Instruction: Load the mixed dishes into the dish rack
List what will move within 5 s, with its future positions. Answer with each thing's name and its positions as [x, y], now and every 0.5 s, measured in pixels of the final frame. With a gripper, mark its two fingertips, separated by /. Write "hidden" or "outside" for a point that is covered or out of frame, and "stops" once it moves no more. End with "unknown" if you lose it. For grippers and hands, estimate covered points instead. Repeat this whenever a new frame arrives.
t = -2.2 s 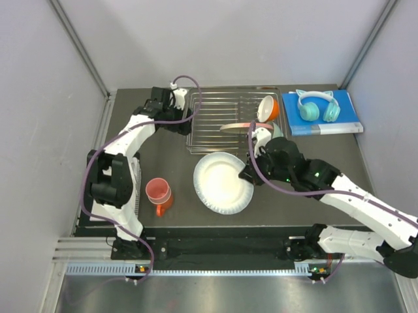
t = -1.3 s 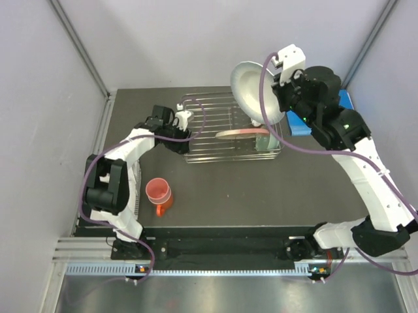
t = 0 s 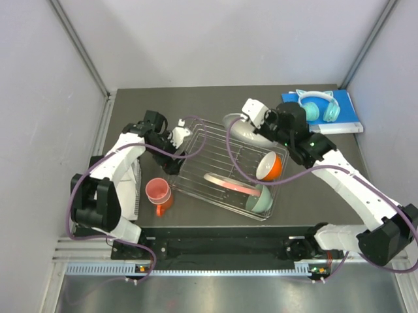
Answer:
white plate: [249, 130] [253, 134] [254, 136] [251, 137] [249, 137] [246, 136] [246, 140] [243, 143] stops
wire dish rack: [229, 168] [228, 168] [227, 168] [226, 165] [225, 162] [225, 155] [227, 152] stops
pink and cream plate: [232, 185] [232, 185] [232, 185] [232, 181] [233, 177] [233, 169] [234, 165] stops
orange bowl: [269, 167] [269, 167] [269, 167] [269, 164] [268, 161] [267, 153] [268, 147] stops
pale green bowl: [259, 199] [259, 198] [259, 198] [260, 194] [260, 190] [260, 182] [261, 177] stops
robot's left gripper: [167, 160]/[178, 174] [167, 149]/[181, 161] [167, 147]/[182, 160] [167, 149]/[182, 161] [167, 149]/[182, 161] [166, 150]/[181, 162] [165, 152]/[180, 164] [165, 152]/[180, 163] [165, 152]/[180, 163] [166, 152]/[181, 163] [168, 151]/[183, 160]
robot's right gripper: [261, 121]/[262, 120] [270, 129]/[270, 128] [269, 130]/[270, 130] [261, 132]/[261, 132] [254, 129]/[254, 129] [255, 126]/[257, 123] [255, 131]/[256, 128] [255, 148]/[259, 140] [257, 152]/[265, 139] [265, 136]/[284, 127] [300, 145]/[323, 154]

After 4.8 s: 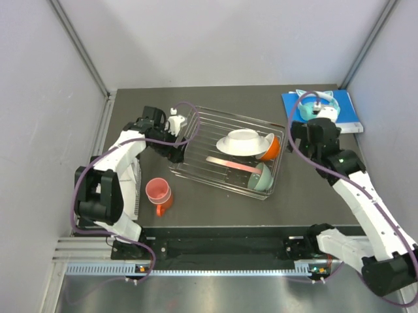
wire dish rack: [227, 152] [227, 152] [226, 151] [226, 152] [232, 154] [236, 155] stops
pink and cream plate: [234, 165] [234, 165] [233, 164] [234, 164] [242, 166] [246, 168] stops
pale green bowl: [261, 177] [261, 177] [260, 176] [261, 174] [269, 175] [273, 175] stops
pink cup: [158, 191] [158, 191] [158, 191] [158, 191] [158, 191] [158, 191] [158, 191] [158, 191] [160, 191] [161, 183] [170, 154]
robot's left gripper: [168, 151]/[183, 161] [168, 151]/[183, 160] [171, 153]/[185, 162] [175, 159]/[189, 168] [183, 168]/[195, 178] [176, 165]/[189, 178] [150, 158]/[165, 173] [149, 171]/[160, 183] [155, 184]/[155, 184] [155, 178]/[155, 178] [158, 145]/[158, 145]
robot's right gripper: [292, 141]/[318, 145] [293, 151]/[315, 160] [289, 139]/[310, 148] [285, 128]/[306, 136] [276, 120]/[296, 128] [272, 118]/[292, 125] [285, 92]/[308, 100] [286, 106]/[312, 112] [287, 107]/[311, 113] [280, 112]/[304, 116] [245, 117]/[260, 116]

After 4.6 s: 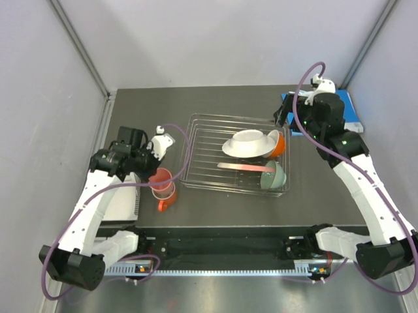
pink cup: [161, 181] [172, 147] [184, 120] [183, 119] [182, 118] [187, 121] [190, 121] [194, 118] [199, 115] [212, 94] [217, 126]
robot's left gripper: [155, 173]/[155, 173] [162, 136]/[162, 136] [166, 101]/[166, 101] [168, 113]/[168, 113] [172, 115]/[172, 115] [175, 118]/[175, 118] [175, 119]/[175, 119] [177, 119]/[177, 119] [178, 122]/[178, 123] [164, 128]/[174, 131] [157, 142]/[170, 148]
robot's right gripper: [275, 114]/[300, 117] [240, 121]/[251, 120] [240, 119]/[233, 117] [210, 118]/[208, 117] [204, 113]/[202, 114] [214, 114]/[207, 117] [211, 116]/[201, 119] [196, 119]/[189, 122] [185, 127]/[182, 130] [207, 93]/[220, 94] [210, 135]/[226, 128]

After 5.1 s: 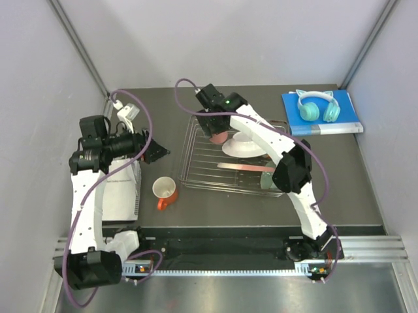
pink cup: [217, 132] [210, 133] [207, 135] stops
orange mug: [165, 192] [165, 192] [165, 192] [165, 192] [165, 192] [165, 192] [165, 192] [163, 186] [156, 171] [163, 143] [165, 134]
robot's left gripper: [157, 144]/[170, 150] [156, 153]/[170, 161] [154, 160]/[169, 169] [153, 161]/[168, 171] [152, 162]/[168, 172] [149, 166]/[165, 177] [145, 173]/[160, 183] [154, 183]/[160, 188] [155, 181]/[157, 182] [164, 130]/[165, 132] [172, 128]/[172, 128]
robot's right gripper: [210, 136]/[226, 129] [202, 139]/[216, 131] [200, 141]/[214, 134] [201, 142]/[215, 136] [202, 146]/[220, 137] [202, 134]/[222, 124] [208, 127]/[230, 115] [217, 142]/[240, 133] [218, 142]/[241, 134] [211, 147]/[220, 140] [203, 155]/[204, 146]

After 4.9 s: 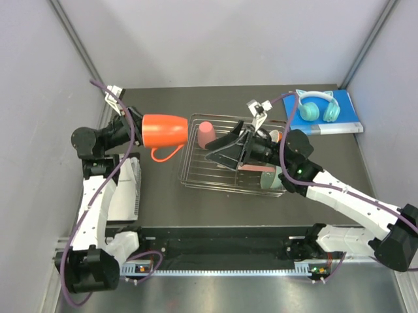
orange mug: [165, 133] [171, 142] [177, 147] [177, 146] [177, 148] [187, 149] [199, 136] [199, 161] [202, 162] stops
robot's left gripper: [172, 127]/[171, 127] [177, 135]/[177, 136] [182, 142]/[182, 142] [181, 139]/[182, 140] [181, 142]/[181, 143] [176, 143]/[182, 149] [159, 140]/[172, 150] [146, 144]/[163, 151] [146, 147]/[163, 155] [146, 150]/[163, 158] [147, 151]/[164, 159]
robot's right gripper: [205, 155]/[205, 145] [192, 152]/[192, 145] [182, 148]/[182, 144] [178, 145]/[178, 143] [175, 148]/[175, 147] [189, 148]/[192, 147] [197, 131]/[210, 128] [193, 160]/[209, 152] [195, 163]/[210, 154] stops

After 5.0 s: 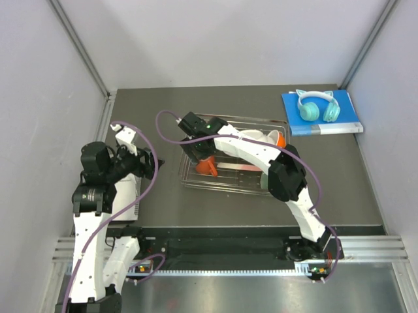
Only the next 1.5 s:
robot's right gripper: [197, 163]/[211, 154] [197, 163]/[216, 150] [209, 139]/[232, 126] [243, 155]/[269, 146]

